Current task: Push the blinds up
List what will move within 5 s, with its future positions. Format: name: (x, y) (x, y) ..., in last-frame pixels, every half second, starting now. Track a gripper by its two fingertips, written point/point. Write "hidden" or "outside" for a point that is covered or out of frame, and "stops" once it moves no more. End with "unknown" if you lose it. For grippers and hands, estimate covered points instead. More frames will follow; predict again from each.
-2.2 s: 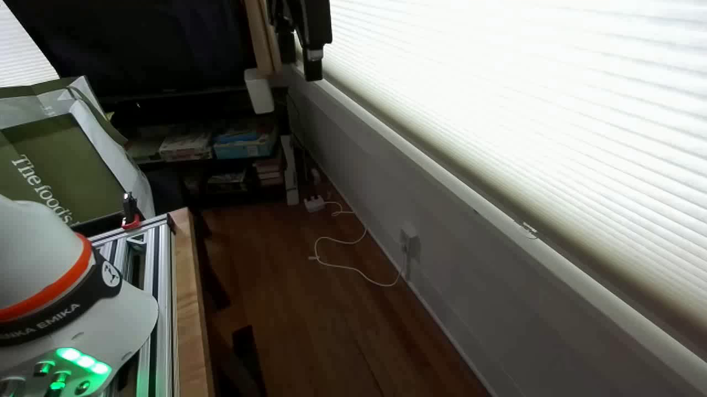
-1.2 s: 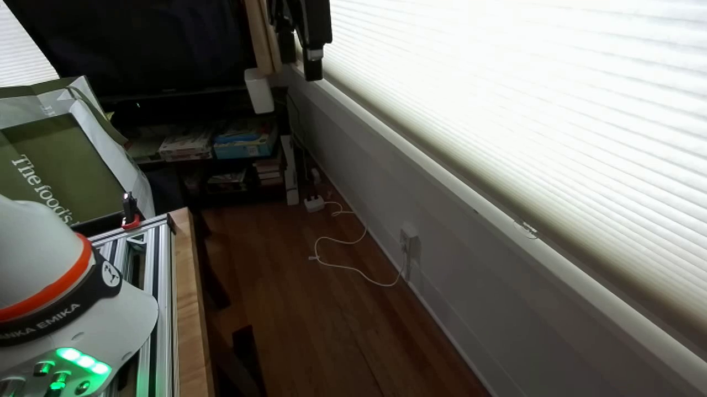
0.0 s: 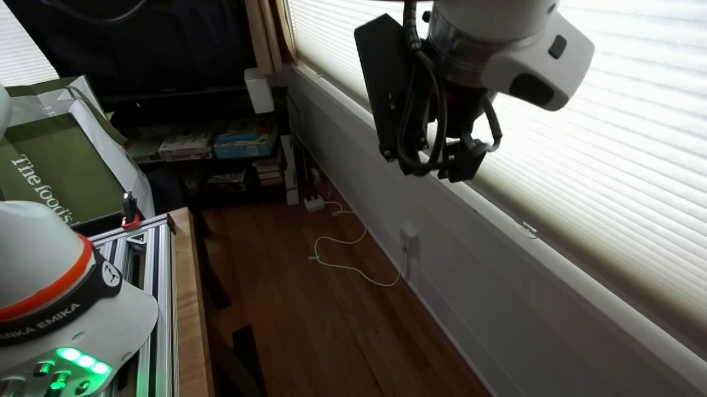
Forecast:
gripper: (445, 174)/(428, 124) (466, 223)/(450, 171) (472, 225)/(457, 172) (482, 246)/(480, 192) (504, 251)/(506, 200) (517, 246)/(520, 199) (523, 233)/(525, 211) (524, 243)/(528, 210) (526, 234)/(529, 213) (525, 222)/(526, 219) (529, 211)/(530, 209)

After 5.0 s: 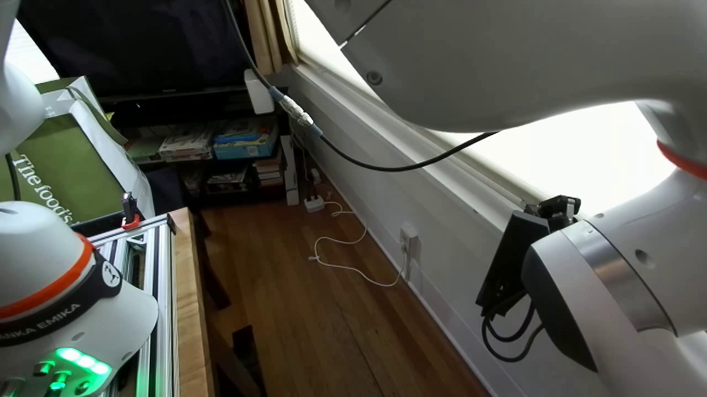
white pleated window blinds: (549, 115) (548, 105) (546, 92) (543, 78) (540, 64) (534, 43) (521, 25) (499, 15) (520, 21) (535, 37) (549, 54)
gripper: (529, 211)/(530, 209) (536, 206)/(537, 204) (542, 194)/(543, 191) (552, 166)/(554, 164) (569, 131)/(571, 128) (589, 88)/(591, 84) (606, 39)/(608, 35) outside (608, 30)/(611, 26) (592, 77)/(594, 73) (581, 108)/(582, 105)

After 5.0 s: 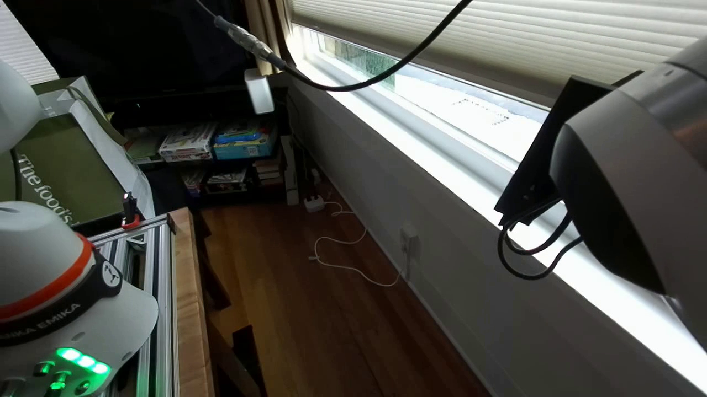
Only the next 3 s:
white pleated window blinds: (549, 54) (551, 62) (553, 71) (555, 76) stops
gripper: (581, 108)/(582, 105) (566, 135)/(584, 107) (549, 154)/(580, 93) (547, 208)/(559, 145) (503, 211)/(487, 154) (450, 161)/(417, 118) (419, 110)/(376, 73)

